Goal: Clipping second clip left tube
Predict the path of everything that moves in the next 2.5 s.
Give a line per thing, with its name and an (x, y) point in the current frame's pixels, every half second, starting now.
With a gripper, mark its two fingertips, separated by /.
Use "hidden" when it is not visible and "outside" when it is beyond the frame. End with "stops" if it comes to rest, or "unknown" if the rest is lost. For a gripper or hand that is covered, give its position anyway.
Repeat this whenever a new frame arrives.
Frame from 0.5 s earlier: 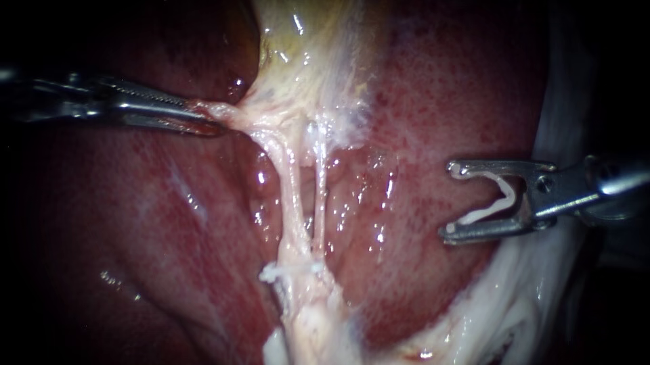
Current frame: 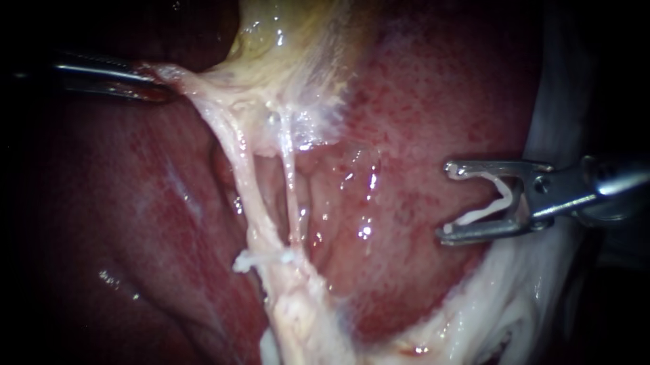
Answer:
white surgical clip: (483, 199) (391, 236) (315, 243) (296, 239) (278, 248) (255, 265)
right gripper: (446, 168)/(440, 236) (359, 208)/(348, 273) (286, 223)/(274, 276) (268, 221)/(256, 268) (250, 232)/(239, 276) (222, 248)/(214, 293)

